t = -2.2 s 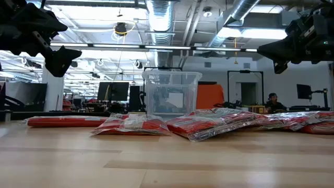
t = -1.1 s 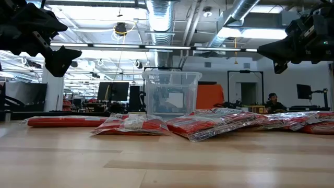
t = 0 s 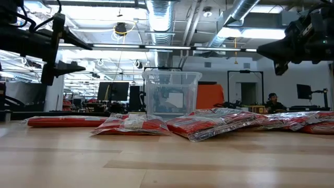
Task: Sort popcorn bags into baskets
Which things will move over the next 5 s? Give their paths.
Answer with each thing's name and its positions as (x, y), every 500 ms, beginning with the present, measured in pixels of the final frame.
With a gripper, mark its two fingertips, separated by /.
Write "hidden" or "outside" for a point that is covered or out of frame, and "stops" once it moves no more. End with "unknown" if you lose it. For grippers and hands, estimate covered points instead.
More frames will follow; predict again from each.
red popcorn bag: (219, 114) (219, 114) (219, 114) (219, 114) (220, 114) (219, 103) (218, 89) (201, 27) (182, 52) (169, 70) (169, 81)
red popcorn bag: (244, 123) (244, 123) (244, 123) (244, 123) (245, 124) (242, 123) (239, 122) stops
red popcorn bag: (210, 125) (210, 125) (210, 125) (210, 125) (210, 125) (206, 119) (200, 112) (209, 131) stops
red popcorn bag: (132, 126) (132, 126) (132, 126) (132, 126) (132, 126) (131, 126) (129, 126) (125, 126) stops
robot's left gripper: (86, 67)/(91, 49) (86, 66)/(90, 47) (84, 41)/(82, 21) (89, 33)/(84, 11) (91, 42)/(89, 20) (91, 46)/(90, 25) (91, 51)/(92, 29) (91, 54)/(92, 33) (91, 59)/(93, 38) (91, 61)/(93, 40) (91, 62)/(93, 41)
robot's right gripper: (257, 50)/(256, 53) (254, 52)/(253, 56) (260, 31)/(261, 35) (232, 67)/(238, 79) (221, 114)/(237, 123) (222, 118)/(227, 120) (220, 85)/(221, 85) (206, 30)/(206, 30) (186, 51)/(186, 51) (172, 69)/(172, 69) (175, 73)/(177, 75)

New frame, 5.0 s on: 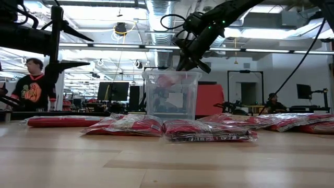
red popcorn bag: (169, 81) (176, 116) stops
red popcorn bag: (236, 122) (236, 122) (236, 122) (236, 122) (237, 120) (236, 111) (220, 78) (190, 38) (178, 66) (172, 95) (174, 111)
robot's left gripper: (91, 62)/(93, 41) (91, 63)/(93, 42) (90, 66)/(93, 45) (90, 68)/(93, 47) stops
robot's right gripper: (175, 73)/(177, 75) (179, 57)/(186, 64) (225, 73)/(232, 76) (232, 107)/(251, 111) (230, 129)/(248, 134) (241, 125)/(242, 125) (231, 66)/(231, 67) (191, 45)/(192, 46) (178, 75)/(178, 75) (176, 82)/(179, 83) (187, 68)/(196, 72)

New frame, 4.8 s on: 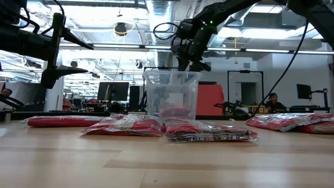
red popcorn bag: (290, 121) (290, 121) (290, 121) (287, 120) (276, 113) (264, 107) (226, 75) (189, 43) (176, 78) (169, 104) (167, 108)
robot's right gripper: (178, 77)/(185, 81) (217, 54)/(225, 56) (265, 79)/(284, 81) (270, 114)/(291, 114) (267, 127)/(277, 127) (262, 106)/(262, 106) (235, 40)/(235, 40) (190, 45)/(190, 45) (177, 76)/(177, 76) (175, 80)/(180, 83) (225, 54)/(233, 55)

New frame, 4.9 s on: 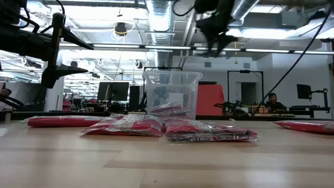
red popcorn bag: (313, 127) (313, 127) (313, 127) (311, 126) (306, 124) (298, 120) (275, 102) (226, 49) (195, 28) (184, 59) (173, 90)
robot's right gripper: (209, 56)/(216, 58) (266, 75)/(284, 75) (313, 115)/outside (320, 127)/outside (300, 136)/(332, 137) (315, 132)/(319, 132) (285, 103)/(285, 103) (235, 43)/(235, 43) (195, 30)/(195, 30) (172, 66)/(172, 67) (174, 80)/(177, 82)

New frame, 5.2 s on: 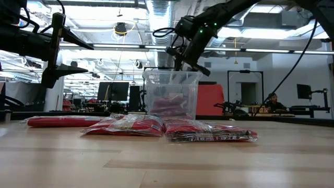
red popcorn bag: (209, 131) (209, 131) (207, 131) (201, 132) (204, 130) (194, 123) (187, 39) (177, 58) (173, 88) (174, 99) (174, 98)
robot's right gripper: (172, 79)/(179, 83) (200, 55)/(209, 59) (203, 82)/(227, 92) (203, 128)/(233, 130) (211, 133)/(222, 134) (214, 117)/(214, 117) (200, 46)/(200, 46) (186, 49)/(186, 50) (179, 83)/(180, 84) (172, 72)/(178, 78) (187, 37)/(194, 43)

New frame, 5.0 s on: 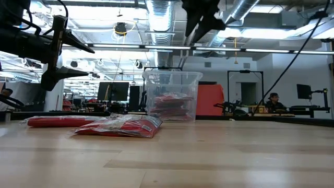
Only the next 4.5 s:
red popcorn bag: (118, 126) (118, 126) (112, 126) (106, 125) stops
robot's left gripper: (90, 73)/(94, 52) (90, 72)/(93, 49) (90, 72)/(93, 49) (89, 73)/(93, 50) (89, 73)/(93, 50) (80, 75)/(82, 48) (48, 90)/(53, 59) (50, 117)/(69, 88) (60, 128)/(78, 98) (70, 124)/(87, 93)
robot's right gripper: (187, 37)/(194, 43) (152, 85)/(176, 92) (130, 122)/(161, 129) (140, 124)/(145, 125) (136, 93)/(136, 93) (147, 76)/(161, 80) (145, 73)/(173, 81) (134, 66)/(165, 77) outside/(177, 1) outside

